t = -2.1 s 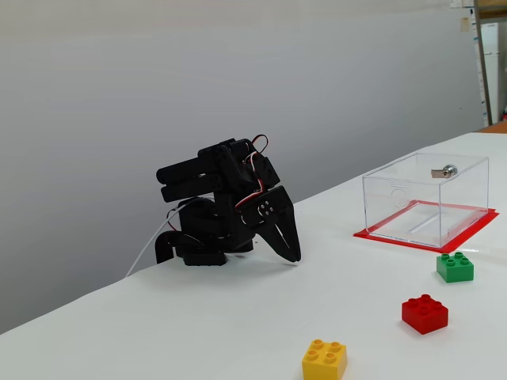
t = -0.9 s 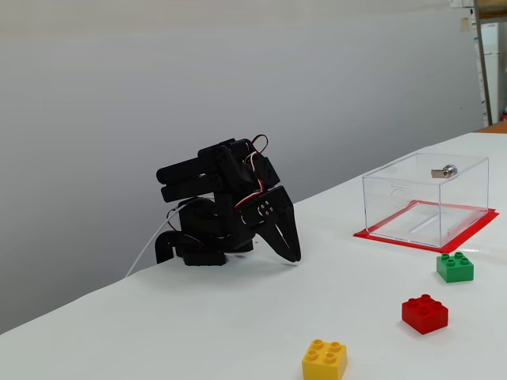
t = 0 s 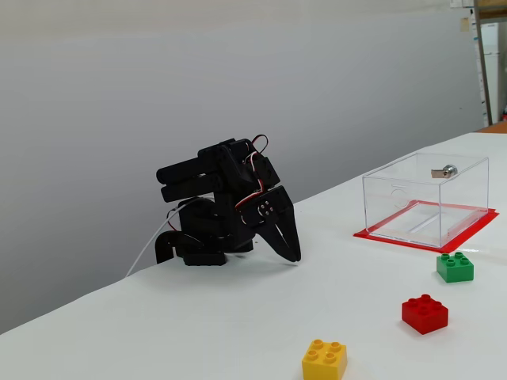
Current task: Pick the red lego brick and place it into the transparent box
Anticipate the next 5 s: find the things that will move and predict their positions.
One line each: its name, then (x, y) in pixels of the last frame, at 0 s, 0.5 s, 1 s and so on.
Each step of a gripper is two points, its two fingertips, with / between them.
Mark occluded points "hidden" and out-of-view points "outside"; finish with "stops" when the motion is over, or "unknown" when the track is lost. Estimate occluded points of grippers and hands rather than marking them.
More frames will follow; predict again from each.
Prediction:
gripper: (289, 267)/(289, 267) (296, 263)/(296, 263) (312, 240)/(312, 240) (323, 238)/(323, 238) (362, 241)/(362, 241) (387, 247)/(386, 247) (394, 272)/(394, 272) (408, 284)/(379, 301) (417, 293)/(383, 314) (425, 299)/(393, 321) (433, 312)/(402, 333)

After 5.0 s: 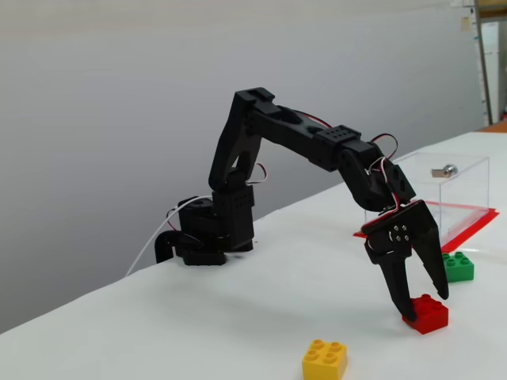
red lego brick: (425, 314) (428, 313) (433, 310) (431, 276) (423, 193) (425, 162) (429, 144) (429, 136) (426, 135) (424, 136) (430, 158)
gripper: (433, 312)/(402, 333) (428, 321)/(397, 342) (431, 320)/(412, 333) (441, 290)/(423, 303) (426, 211)/(411, 221) (424, 169)/(413, 176) (437, 144)/(434, 149) (414, 134)/(417, 138) (402, 138)/(408, 141) (408, 148)/(416, 150) (406, 157)/(417, 160)

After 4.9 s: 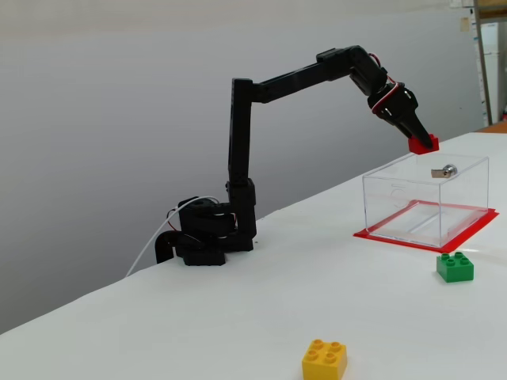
red lego brick: (424, 144) (452, 213) stops
gripper: (406, 156)/(414, 159) (406, 156)/(418, 161) (399, 160)/(399, 160) (411, 142)/(411, 142) (404, 89)/(404, 89) (353, 108)/(353, 108) (309, 177)/(309, 177) (300, 219)/(300, 219) (311, 249)/(311, 249) (305, 259)/(305, 259) (295, 266)/(295, 266)

